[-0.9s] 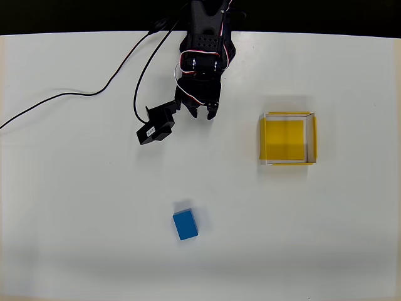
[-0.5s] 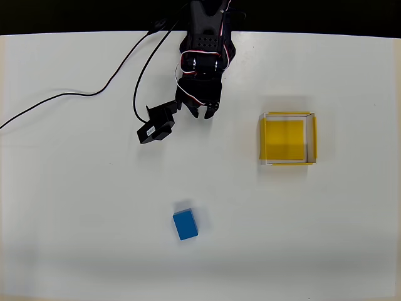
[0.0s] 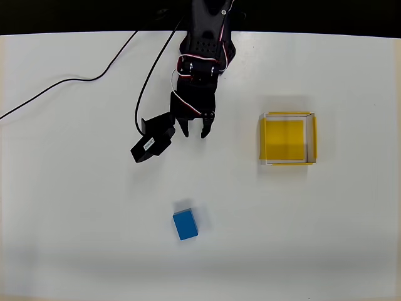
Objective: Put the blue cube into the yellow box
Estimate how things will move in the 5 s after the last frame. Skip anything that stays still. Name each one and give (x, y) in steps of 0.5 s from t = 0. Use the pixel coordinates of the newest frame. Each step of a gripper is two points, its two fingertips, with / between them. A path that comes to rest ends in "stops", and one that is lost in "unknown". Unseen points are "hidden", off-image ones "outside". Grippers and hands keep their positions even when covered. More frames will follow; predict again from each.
blue cube: (185, 224) (185, 224) (185, 224) (185, 224) (185, 224) (185, 224) (182, 224) (181, 224) (221, 223) (258, 209) (278, 178)
gripper: (188, 137)/(198, 138) (167, 180)/(201, 188) (157, 206)/(199, 215) (149, 223)/(189, 232) (157, 233)/(197, 240) (171, 231)/(208, 236) (171, 232)/(193, 235) (170, 232)/(187, 234) (186, 241)/(206, 242) (279, 223)/(299, 215) (315, 170)/(330, 156)

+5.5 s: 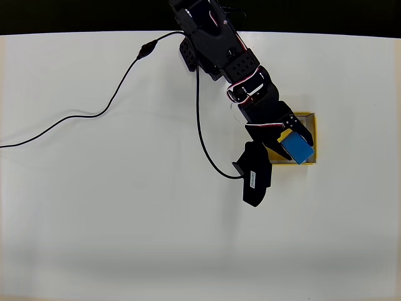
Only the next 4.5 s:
blue cube: (297, 147) (291, 143) (287, 138) (294, 144) stops
gripper: (294, 160)/(311, 150) (285, 153)/(301, 143) (283, 153)/(299, 143) (285, 162)/(304, 149) (266, 185)/(284, 177) (208, 169)/(217, 169) (204, 147)/(207, 147) (200, 126)/(200, 126) (199, 117)/(199, 117) (200, 117)/(200, 117)

